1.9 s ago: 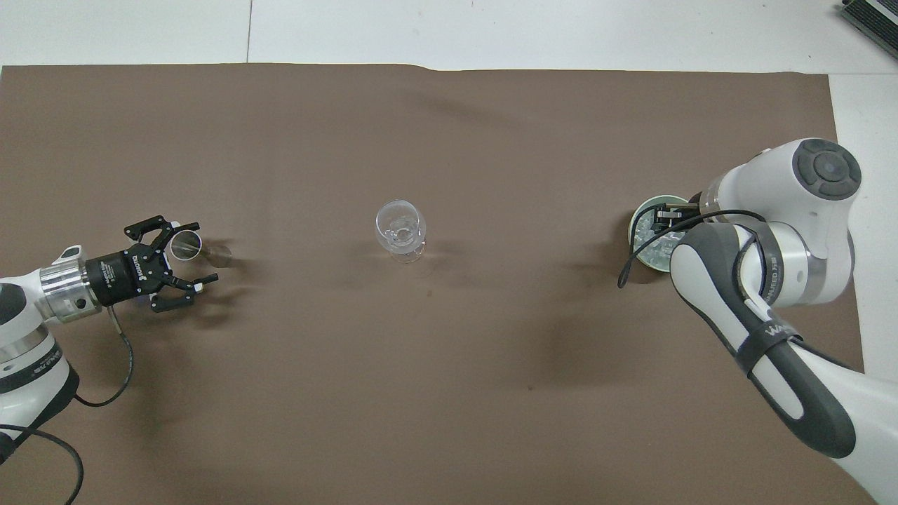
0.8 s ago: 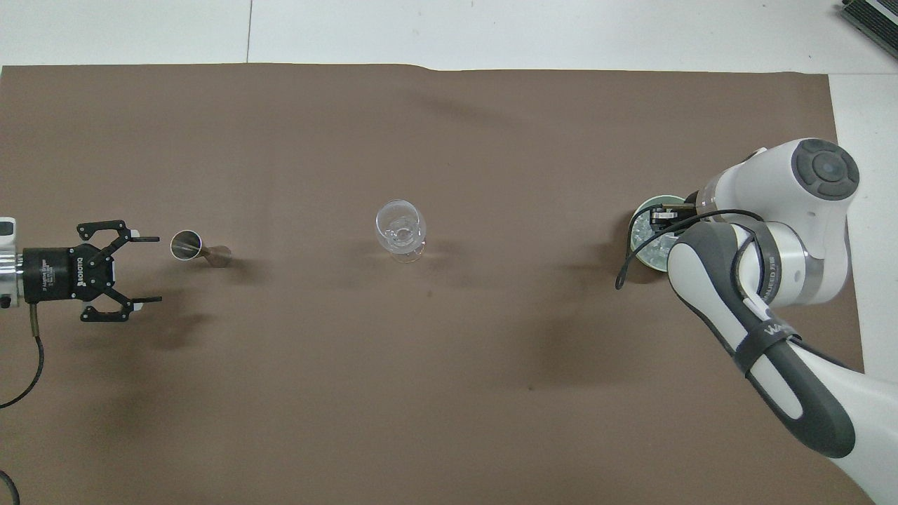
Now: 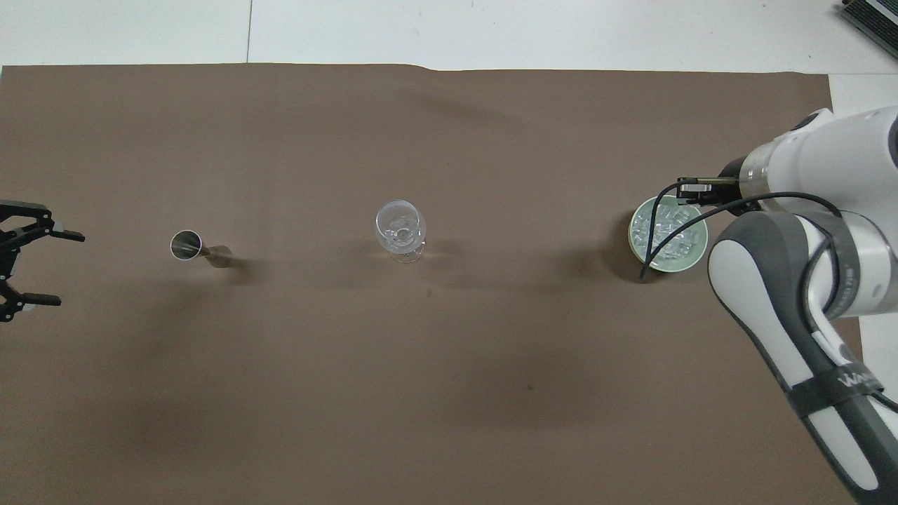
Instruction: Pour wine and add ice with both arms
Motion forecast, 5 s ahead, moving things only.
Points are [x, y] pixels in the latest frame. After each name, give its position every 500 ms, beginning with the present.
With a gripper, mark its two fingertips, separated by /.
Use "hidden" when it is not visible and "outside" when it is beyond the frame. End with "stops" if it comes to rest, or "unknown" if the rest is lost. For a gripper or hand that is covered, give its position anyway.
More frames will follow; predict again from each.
robot's left gripper: [86, 239]/[66, 298] [75, 237]/[41, 292] [68, 216]/[23, 266] [73, 213]/[12, 251] [71, 247]/outside [94, 262]/[15, 272] [82, 266]/[0, 272] [84, 274]/[3, 281] [72, 283]/outside [59, 286]/outside [55, 301]/outside
robot's right gripper: [693, 199]/[678, 197] [734, 213]/[716, 211] [754, 223]/[734, 222] [746, 223]/[726, 222] [667, 224]/[647, 225] [547, 221]/[527, 219] [445, 218]/[427, 212] [413, 226]/[395, 222] [409, 209]/[392, 205] [401, 212]/[384, 209] [402, 215]/[385, 212]

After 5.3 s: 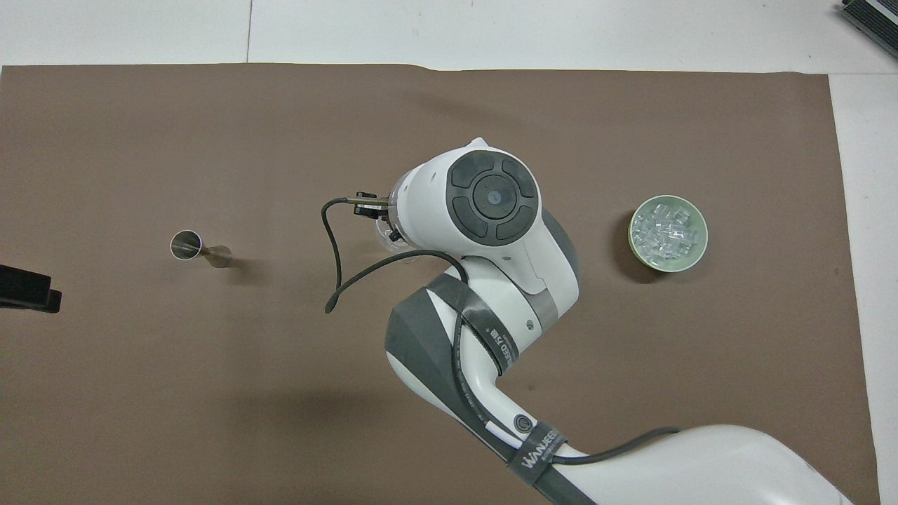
robot's right gripper: [403, 216]/[386, 213] [404, 216]/[385, 213] [405, 216]/[384, 213] [405, 216]/[384, 212] [435, 211]/[396, 203] [545, 225]/[485, 210] [637, 282]/[566, 266] [709, 275]/[631, 263] [793, 254]/[709, 240] [812, 236]/[729, 223] [828, 245]/[746, 233]

